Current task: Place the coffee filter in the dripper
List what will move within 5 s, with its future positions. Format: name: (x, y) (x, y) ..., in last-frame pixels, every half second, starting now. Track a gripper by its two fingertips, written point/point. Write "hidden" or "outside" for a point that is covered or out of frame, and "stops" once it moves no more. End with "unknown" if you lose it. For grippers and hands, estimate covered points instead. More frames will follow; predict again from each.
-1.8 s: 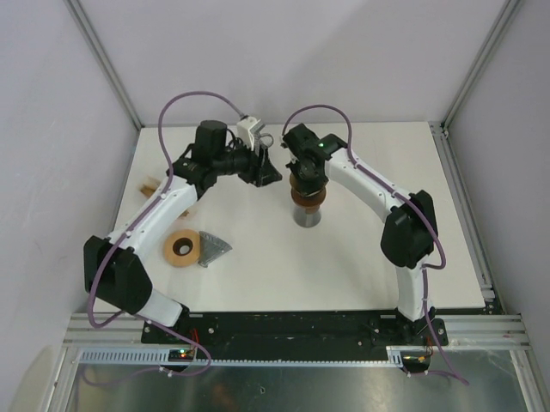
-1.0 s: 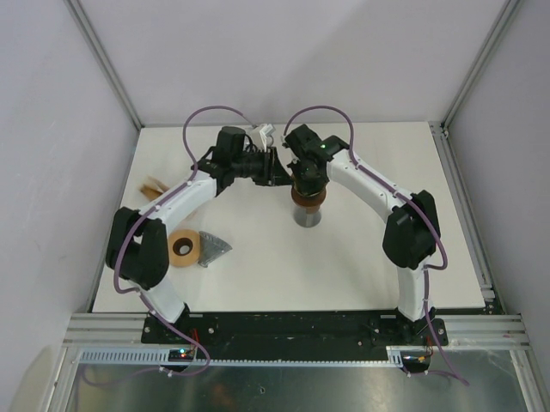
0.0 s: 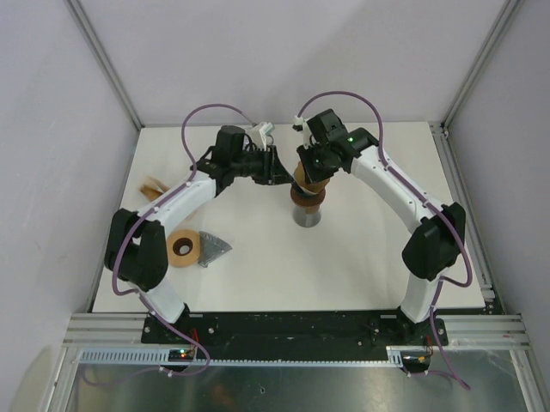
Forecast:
robot's left gripper: (288, 179)/(293, 180) (286, 163)/(297, 166) (290, 169)/(301, 173) (287, 172)/(299, 176) (287, 173)/(298, 177) (287, 170)/(300, 176) (287, 166)/(302, 173) (280, 154)/(294, 163) (253, 126)/(271, 143) (248, 129)/(260, 152) (249, 140)/(256, 158)
robot's right gripper: (308, 182)/(311, 180) (316, 163)/(333, 158) (317, 175)/(334, 171) (314, 180)/(330, 176) (314, 182)/(330, 179) (314, 182)/(330, 178) (314, 175)/(331, 171) (318, 167)/(337, 162) (348, 163)/(375, 156) (353, 180)/(384, 173) (355, 185)/(386, 178)

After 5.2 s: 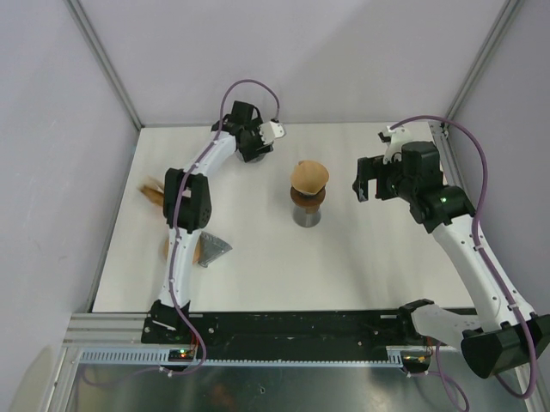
glass pitcher with handle: (252, 147) (250, 152) (247, 168) (248, 207) (252, 218) (253, 223) stops
robot's left gripper: (249, 140)/(256, 156) (257, 155)/(257, 155) (253, 165)/(253, 166) (252, 218)/(252, 218) (258, 229)/(258, 229) (258, 226)/(258, 236) (245, 198)/(251, 219) (172, 204)/(195, 218) (160, 237)/(181, 246) (170, 244)/(179, 247) (167, 244)/(177, 248)
robot's right gripper: (355, 185)/(386, 178) (356, 186)/(387, 178) (358, 185)/(389, 178) (353, 188)/(384, 181) (351, 191)/(381, 183) (351, 191)/(382, 183) (350, 191)/(381, 183) (351, 204)/(382, 197) stops

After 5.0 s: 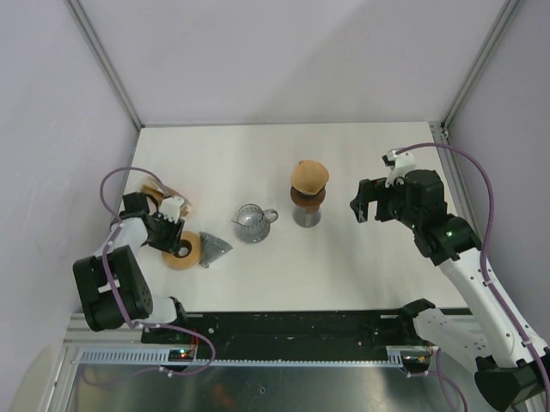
wooden ring holder: (182, 250) (175, 235) (206, 209) (237, 208) (253, 214) stops
ribbed glass dripper cone: (212, 248) (209, 247) (203, 247) (198, 246) (195, 246) (202, 246) (207, 247) (204, 247) (198, 247) (192, 246) (191, 244)
robot's left gripper: (168, 244)/(178, 248) (159, 230)/(169, 234) (186, 192)/(195, 199) (243, 200)/(248, 208) (246, 202)/(252, 210) (242, 200)/(247, 207) (243, 200)/(249, 208) (242, 200)/(250, 212) (238, 188)/(248, 203) (202, 220)/(213, 234) (199, 242)/(202, 246)

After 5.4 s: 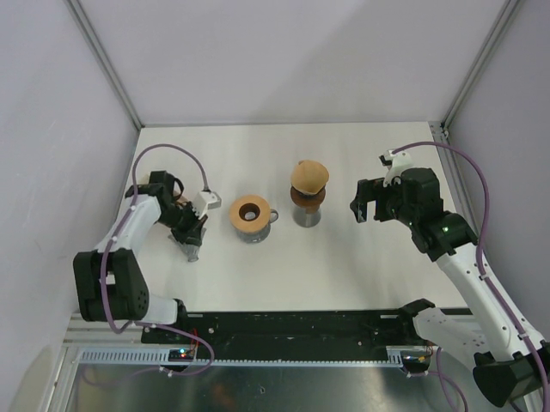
ribbed glass dripper cone: (190, 243) (199, 193) (247, 196) (243, 199) (250, 198) (251, 191) (244, 193) (239, 199) (243, 201) stops
robot's left gripper: (200, 243)/(200, 243) (215, 193)/(215, 193) (251, 219)/(251, 219) (251, 224)/(251, 224) (247, 209)/(247, 223) (216, 159)/(228, 181) (216, 179)/(228, 189) (224, 192)/(229, 196) (230, 198)/(231, 199) stops
robot's right gripper: (352, 204)/(382, 198) (327, 192)/(355, 181) (257, 181)/(284, 167) (251, 197)/(254, 195) (253, 188)/(254, 188) (261, 178)/(262, 178) (254, 180)/(255, 180) (249, 188)/(249, 188) (254, 190)/(255, 190) stops

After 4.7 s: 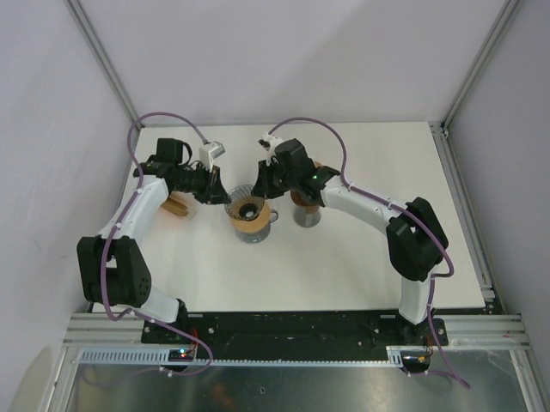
robot's left gripper: (230, 200)/(231, 201) (231, 200)/(232, 201) (229, 198)/(231, 199) (228, 196)/(229, 197) (228, 196)/(229, 197) (228, 195)/(230, 196) (228, 193)/(234, 198) (226, 189)/(234, 195) (206, 176)/(216, 182) (174, 181)/(186, 185) (154, 180)/(165, 190)
robot's right gripper: (254, 193)/(254, 193) (253, 192)/(254, 192) (252, 191)/(252, 191) (252, 192)/(252, 192) (251, 192)/(252, 192) (252, 192)/(252, 191) (252, 198)/(257, 196) (248, 199)/(261, 193) (239, 190)/(255, 181) (273, 183)/(295, 169) (309, 202)/(332, 187)

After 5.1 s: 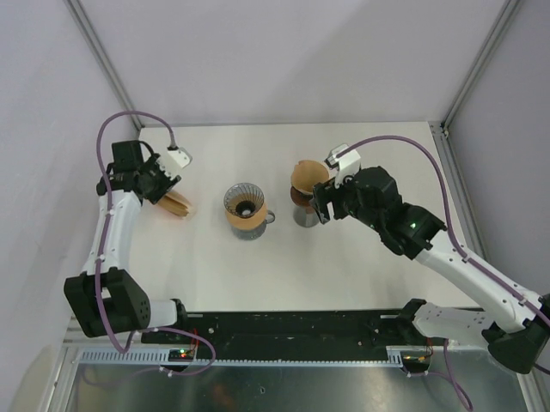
robot's left gripper: (153, 181)/(162, 191) (155, 185)/(159, 194) (160, 190)/(161, 197) (162, 192)/(163, 198) (163, 194)/(163, 199) (161, 191)/(162, 195) (161, 193)/(161, 196) (160, 194)/(160, 194) (155, 186)/(155, 186) (156, 183)/(156, 183) (160, 175)/(160, 175)

